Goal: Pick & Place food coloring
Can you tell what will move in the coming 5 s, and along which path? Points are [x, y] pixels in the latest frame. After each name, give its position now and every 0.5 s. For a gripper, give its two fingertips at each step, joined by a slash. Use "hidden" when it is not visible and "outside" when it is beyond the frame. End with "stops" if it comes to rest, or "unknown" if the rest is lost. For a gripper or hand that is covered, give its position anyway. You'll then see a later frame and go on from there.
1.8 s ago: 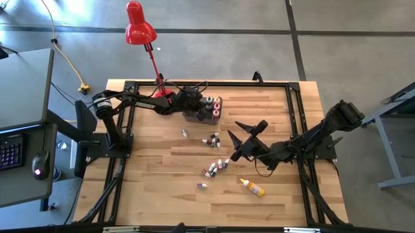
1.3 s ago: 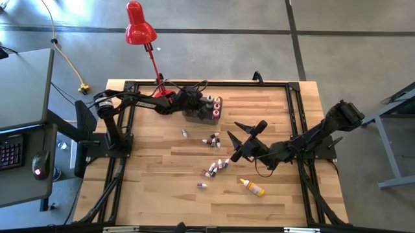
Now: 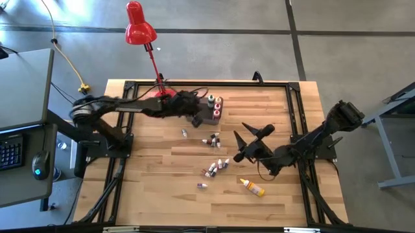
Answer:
large yellow food coloring bottle: [253, 188] [253, 188] [253, 188] [253, 188] [253, 188] [253, 188] [258, 186] [267, 183] stops
robot's left gripper: [202, 109]/[202, 109] [193, 128]/[193, 128] [191, 141]/[191, 141] stops
robot's right gripper: [235, 131]/[242, 124] [231, 158]/[236, 148] [229, 183]/[230, 174] [247, 181]/[249, 176] [248, 185]/[249, 177] [246, 187]/[247, 179] [246, 182]/[248, 175] [245, 179]/[246, 177] [242, 180]/[242, 175] [256, 184]/[257, 176] [262, 183]/[263, 175]

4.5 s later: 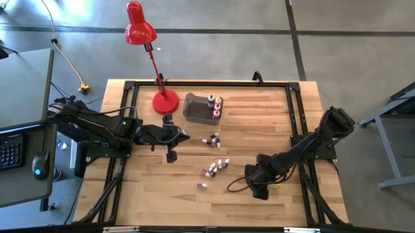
large yellow food coloring bottle: [268, 183] [269, 183] [271, 182] [261, 181] [238, 167] [207, 136] [209, 124] [227, 122] [225, 132] [223, 136] [223, 138]
robot's left gripper: [190, 137]/[190, 137] [191, 138]/[191, 138] [191, 138]/[191, 138] [191, 137]/[191, 137] [192, 138]/[192, 138] [194, 135]/[195, 143] [200, 132]/[202, 141] [201, 130]/[203, 139] [216, 135]/[217, 144] [221, 131]/[222, 141] [224, 133]/[225, 143]
robot's right gripper: [256, 184]/[257, 176] [262, 183]/[263, 175] [263, 183]/[264, 176] [260, 181]/[262, 176] [225, 171]/[225, 166] [204, 136]/[205, 130] [205, 125]/[207, 119] [226, 122]/[227, 117] [227, 132]/[227, 126] [223, 136]/[224, 130] [224, 138]/[224, 132]

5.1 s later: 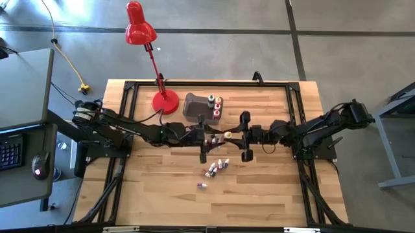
large yellow food coloring bottle: [223, 138] [223, 138] [222, 138] [222, 137] [222, 136] [221, 135] [220, 130] [204, 113] [188, 101] [199, 101] [211, 104]
robot's left gripper: [225, 134]/[226, 143] [228, 132]/[228, 141] [229, 135]/[228, 144] [229, 135]/[228, 144] [229, 136]/[228, 144] [229, 136]/[228, 144] [227, 135]/[227, 141] [214, 106]/[217, 113] [192, 102]/[194, 108] [208, 97]/[210, 101] [213, 101]/[216, 105]
robot's right gripper: [224, 138]/[224, 132] [224, 139]/[224, 133] [224, 139]/[224, 133] [223, 137]/[224, 130] [223, 134]/[223, 128] [223, 135]/[224, 126] [230, 125]/[233, 115] [241, 135]/[242, 125] [241, 139]/[242, 129] stops

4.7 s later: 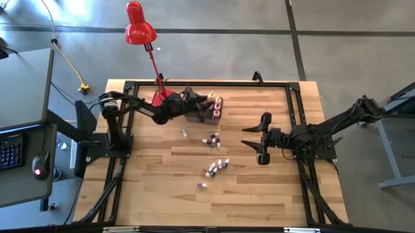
robot's left gripper: [212, 98]/[214, 102] [215, 103]/[218, 108] [215, 104]/[217, 109] [213, 102]/[216, 107] [213, 101]/[216, 106] [214, 102]/[217, 108] [214, 102]/[217, 108] [214, 102]/[217, 107] [207, 101]/[213, 109] [201, 112]/[206, 122] [199, 115]/[203, 126]
robot's right gripper: [241, 141]/[242, 131] [240, 131]/[243, 122] [221, 111]/[224, 103] [211, 102]/[213, 96] [212, 105]/[214, 97] [212, 103]/[214, 96] [213, 102]/[214, 98] stops

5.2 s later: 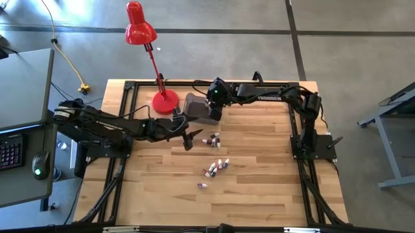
robot's left gripper: [199, 119]/[203, 130] [197, 117]/[201, 128] [189, 111]/[196, 120] [188, 96]/[196, 101] [198, 95]/[205, 101] [198, 93]/[205, 98] [197, 92]/[204, 98] [204, 95]/[211, 100] [201, 97]/[208, 103] [202, 101]/[208, 107] [200, 103]/[207, 109]
robot's right gripper: [210, 105]/[212, 101] [210, 105]/[212, 100] [209, 102]/[212, 95] [215, 106]/[217, 99] [221, 117]/[224, 110] stops

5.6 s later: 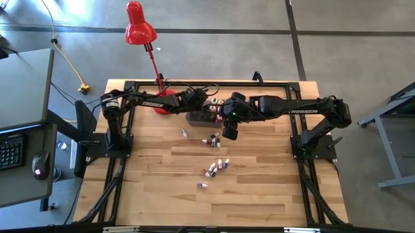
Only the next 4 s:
small blue food coloring bottle: [226, 164] [226, 164] [226, 164] [226, 164] [226, 164] [226, 164] [217, 153] [203, 138] hidden
robot's left gripper: [201, 106]/[207, 113] [197, 104]/[203, 111] [191, 106]/[197, 114] [187, 130]/[190, 141] [179, 148]/[183, 159] stops
robot's right gripper: [222, 120]/[223, 114] [223, 121]/[225, 114] [223, 134]/[224, 128] [225, 168]/[224, 162] [228, 166]/[226, 159] [227, 167]/[225, 161] [224, 162]/[223, 159] [198, 118]/[199, 115] [195, 121]/[196, 117]

